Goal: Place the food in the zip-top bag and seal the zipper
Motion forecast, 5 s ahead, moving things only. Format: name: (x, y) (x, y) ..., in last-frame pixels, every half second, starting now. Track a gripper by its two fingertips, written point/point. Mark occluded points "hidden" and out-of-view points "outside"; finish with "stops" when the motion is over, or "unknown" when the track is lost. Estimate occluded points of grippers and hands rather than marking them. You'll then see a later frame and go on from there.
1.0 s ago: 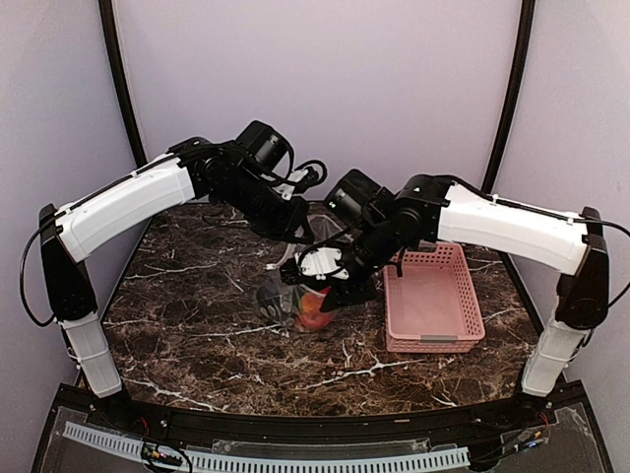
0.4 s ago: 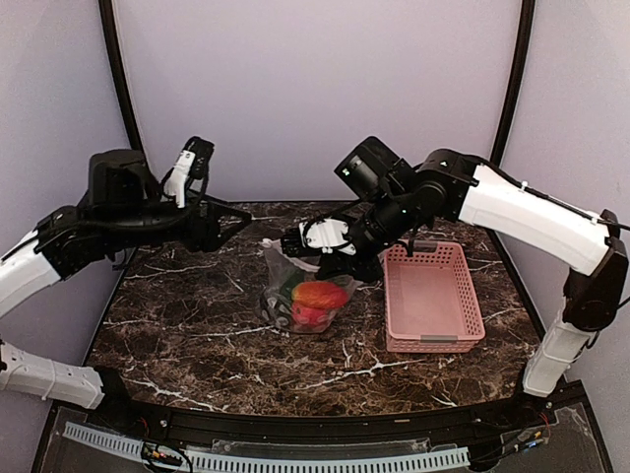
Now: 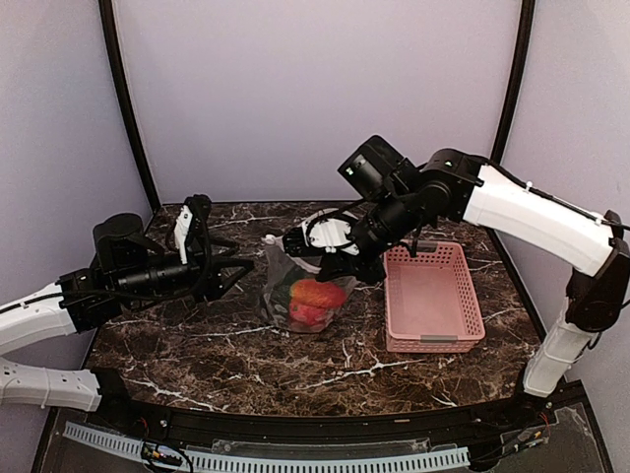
clear zip-top bag: (308, 286) (316, 294) (322, 295) (314, 281) (308, 275) (308, 275) stops
orange-red mango: (318, 294) (324, 305) (326, 305) (324, 285) (315, 281) (313, 282) (314, 285) (313, 287) stops
round red fruit: (308, 310) (313, 324) (316, 326) (315, 311) (307, 306) (304, 307) (304, 310) stops
dark green vegetable: (282, 297) (287, 308) (289, 312) (288, 299) (279, 297) stops
robot's left gripper: (239, 246)/(253, 264) (270, 246)/(278, 262) (282, 248)/(283, 251) (275, 238)/(275, 239) (269, 233)/(270, 233) (268, 234)/(268, 235) (268, 238)/(269, 239) (268, 241)/(268, 242) (269, 239)/(270, 244) (272, 242)/(274, 246) (273, 240)/(276, 249)
robot's right gripper: (319, 280)/(319, 279) (325, 280)/(325, 279) (328, 278)/(328, 278) (336, 248)/(336, 248) (330, 240)/(329, 224) (295, 228)/(294, 208) (276, 233)/(274, 211) (268, 241)/(267, 227) (268, 236)/(268, 232) stops

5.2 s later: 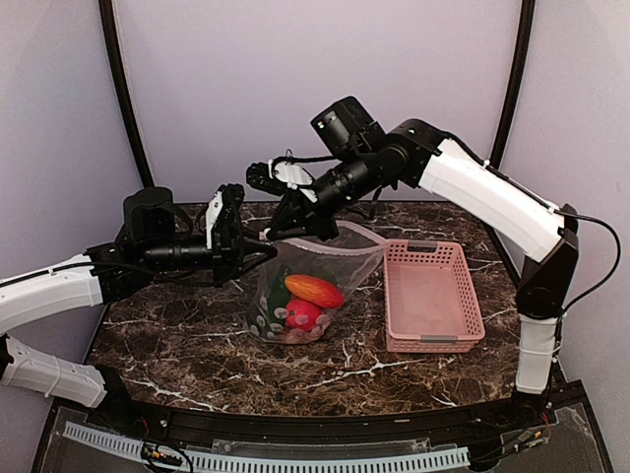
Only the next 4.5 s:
clear zip-top bag: (310, 280) (310, 282) (311, 288) (310, 288) (309, 288) (308, 284) (307, 251) (311, 242) (316, 267) (316, 267)
orange-red mango: (314, 291) (313, 293) (312, 298) (314, 295) (315, 296) (315, 291) (311, 256) (308, 252) (308, 283) (308, 285)
round red fruit: (302, 314) (302, 316) (301, 319) (303, 316) (303, 316) (303, 312) (303, 278) (303, 250) (303, 256) (303, 257)
dark green vegetable: (277, 300) (276, 301) (276, 303) (277, 302) (278, 302) (277, 298) (279, 265) (304, 246) (329, 260) (330, 261)
robot's left gripper: (273, 243)/(276, 252) (276, 244)/(277, 245) (267, 248)/(267, 249) (266, 246)/(266, 247) (268, 246)/(269, 247) (267, 245)/(268, 246) (261, 184)/(262, 185) (260, 232)/(262, 235) (217, 222)/(234, 245) (170, 186)/(207, 196)
robot's right gripper: (269, 237)/(269, 234) (270, 238)/(270, 235) (287, 242)/(287, 239) (346, 246)/(346, 244) (376, 253)/(376, 250) (390, 252)/(390, 250) (373, 200)/(374, 198) (376, 236)/(377, 229) (399, 233)/(408, 205) (449, 194)/(479, 180)

